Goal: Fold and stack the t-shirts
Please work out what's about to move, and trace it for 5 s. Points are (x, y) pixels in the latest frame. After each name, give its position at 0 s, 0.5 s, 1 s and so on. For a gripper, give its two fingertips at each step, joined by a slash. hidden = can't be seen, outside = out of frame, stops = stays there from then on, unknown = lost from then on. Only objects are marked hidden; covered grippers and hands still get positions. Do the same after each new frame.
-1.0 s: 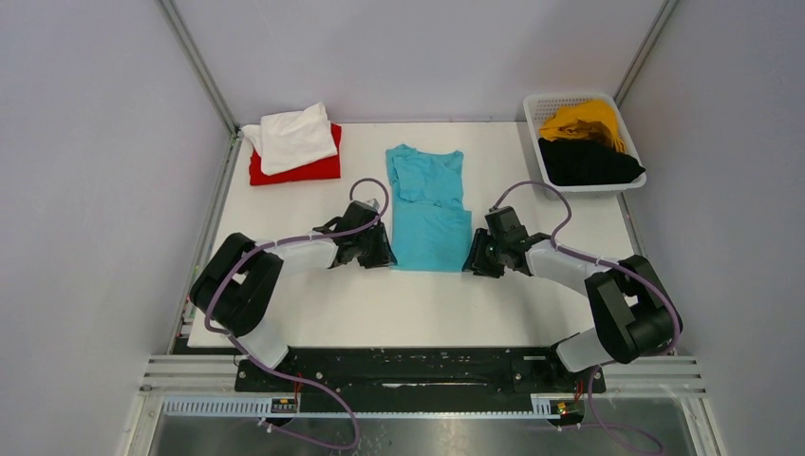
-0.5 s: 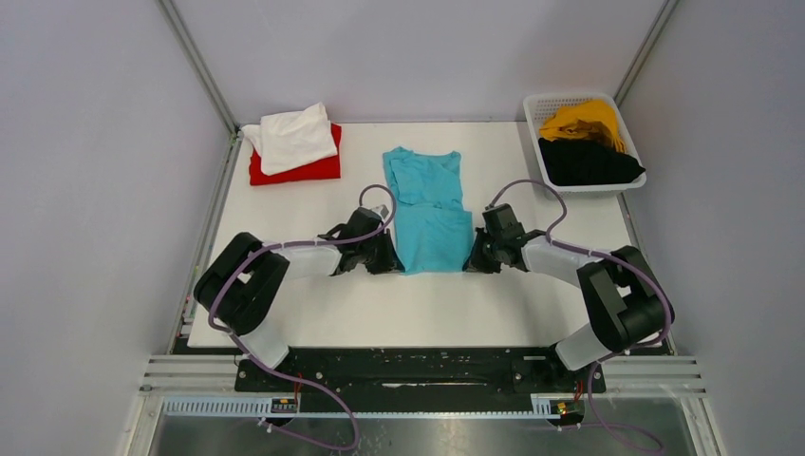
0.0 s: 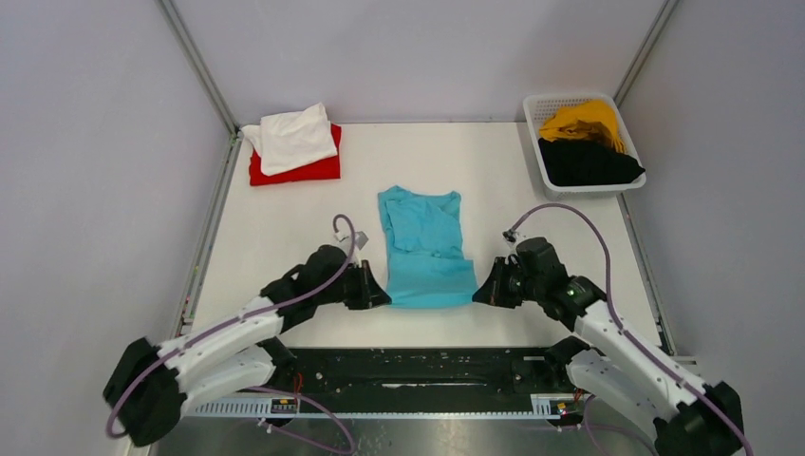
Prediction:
turquoise t-shirt: (426, 249) (420, 241) (418, 236) (422, 228) (421, 221) (423, 220) (422, 218) (393, 198) (365, 165) (339, 131) (322, 131)
robot's left gripper: (389, 299)/(390, 299) (378, 261)/(378, 261) (369, 219)/(370, 218) (387, 189)/(388, 189) (369, 191)/(397, 182) (369, 215)/(396, 209) (403, 211)/(405, 211) (370, 181)/(371, 181) (332, 136)/(334, 137) (325, 107)/(327, 107) (294, 106)/(296, 106)
robot's right gripper: (474, 297)/(474, 297) (463, 255)/(463, 255) (454, 217)/(454, 217) (462, 201)/(462, 201) (453, 182)/(476, 196) (489, 224)/(516, 238) (520, 225)/(550, 238) (523, 230)/(554, 244) (521, 232)/(551, 246) stops

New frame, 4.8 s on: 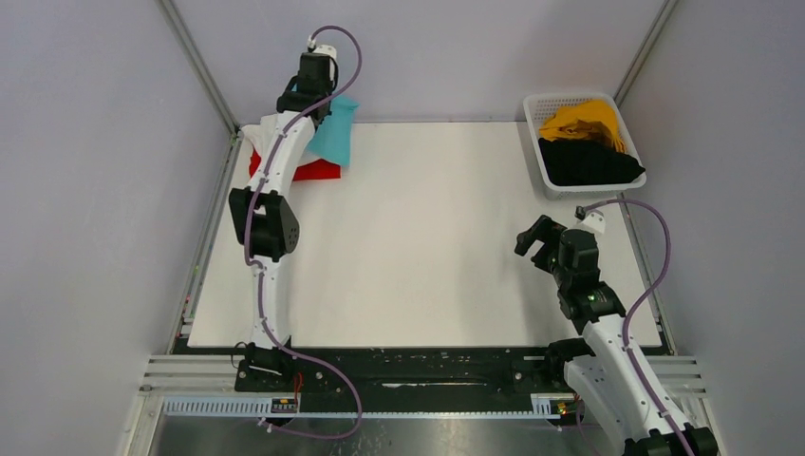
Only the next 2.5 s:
turquoise t-shirt: (328, 130) (313, 133) (304, 134) (297, 136) (292, 137) (291, 137)
robot's left gripper: (310, 104)/(312, 104) (281, 116)/(283, 116) (268, 113)/(270, 113) (252, 123)/(286, 122) (288, 144)/(323, 133) (316, 238)/(350, 230)
robot's right gripper: (520, 235)/(550, 249) (519, 237)/(550, 252) (522, 238)/(553, 253) (523, 238)/(554, 253) (524, 252)/(556, 268) (528, 257)/(559, 274)

